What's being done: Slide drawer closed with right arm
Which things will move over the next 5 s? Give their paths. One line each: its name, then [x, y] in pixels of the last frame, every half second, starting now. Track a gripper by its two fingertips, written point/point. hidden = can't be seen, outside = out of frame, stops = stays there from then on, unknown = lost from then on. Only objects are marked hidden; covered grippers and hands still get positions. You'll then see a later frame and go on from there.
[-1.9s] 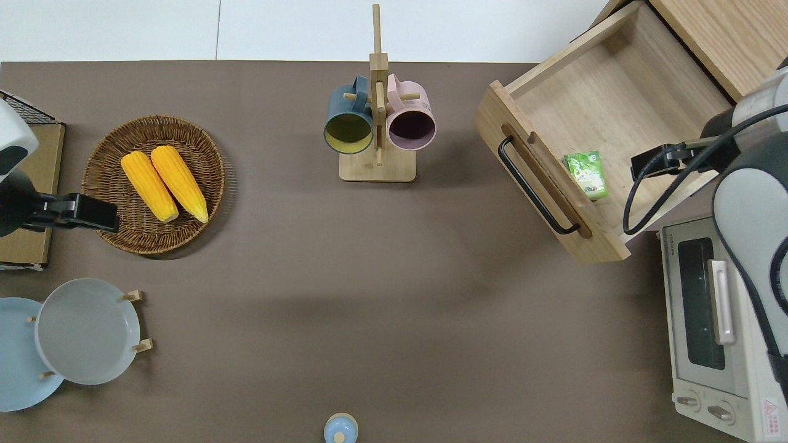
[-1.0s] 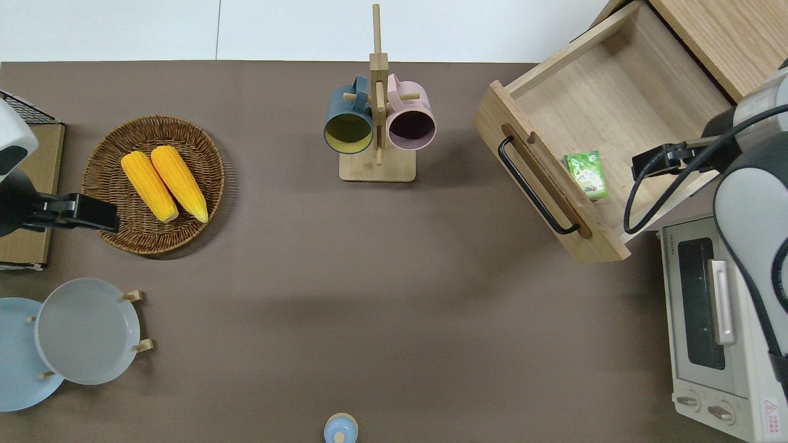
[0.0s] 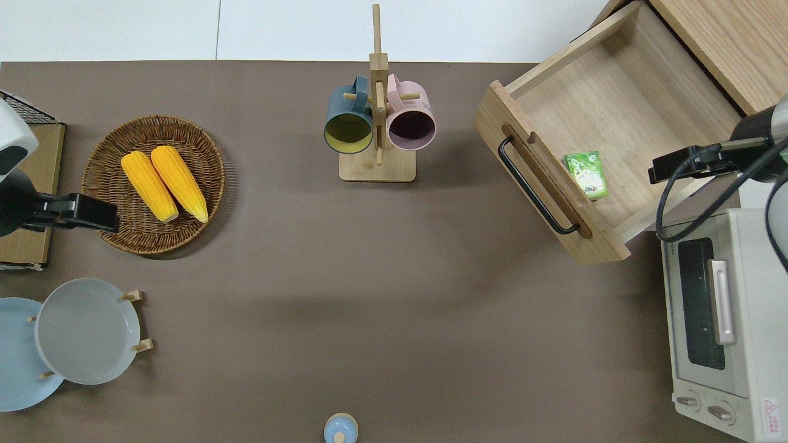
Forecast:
robot's right gripper: [713, 173]/[653, 180] [739, 193]/[674, 198] [735, 212]/[670, 216] [710, 208]/[647, 212] [701, 229]/[638, 237] [701, 233]/[642, 242] [674, 236]/[663, 238] [671, 228]/[671, 228] [613, 227]/[612, 227] [545, 238]/[544, 238] [509, 237]/[509, 237]

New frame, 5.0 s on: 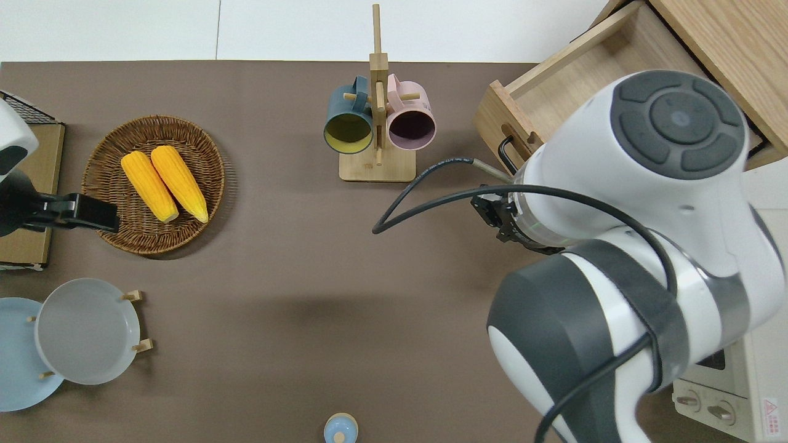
wooden drawer with black handle: [612, 133] [612, 133] [612, 133] [619, 129] [636, 118] [673, 92] [707, 69] [721, 59] [734, 49] [741, 44] [741, 44]
robot's right gripper: [509, 237]/[509, 237] [492, 230]/[492, 229] [489, 225]/[489, 225] [511, 211]/[511, 211] [532, 194]/[532, 194] [566, 181]/[566, 181] [602, 170]/[602, 170] [631, 165]/[631, 165] [655, 162]/[655, 161] [655, 162]/[655, 161] [634, 156]/[633, 156]

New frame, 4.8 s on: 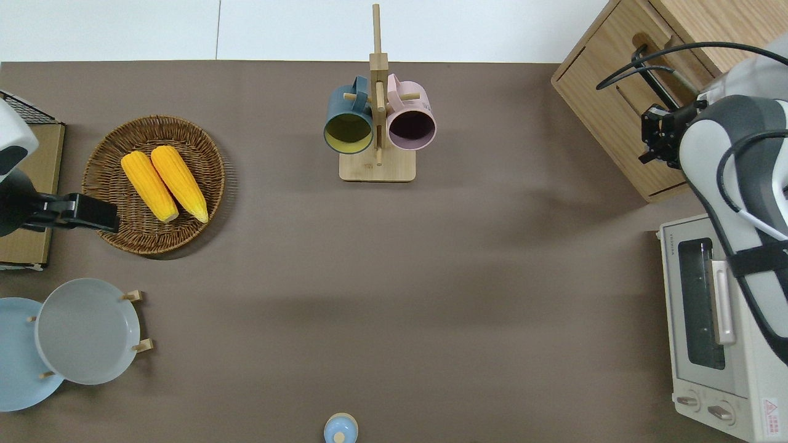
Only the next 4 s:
robot's right gripper: [648, 158]/[648, 158] [608, 153]/[608, 153] [606, 178]/[606, 177] [636, 200]/[635, 200] [654, 211]/[643, 212] [679, 211]/[619, 216] [678, 212]/[614, 220] [672, 203]/[609, 210] [672, 214]/[610, 220]

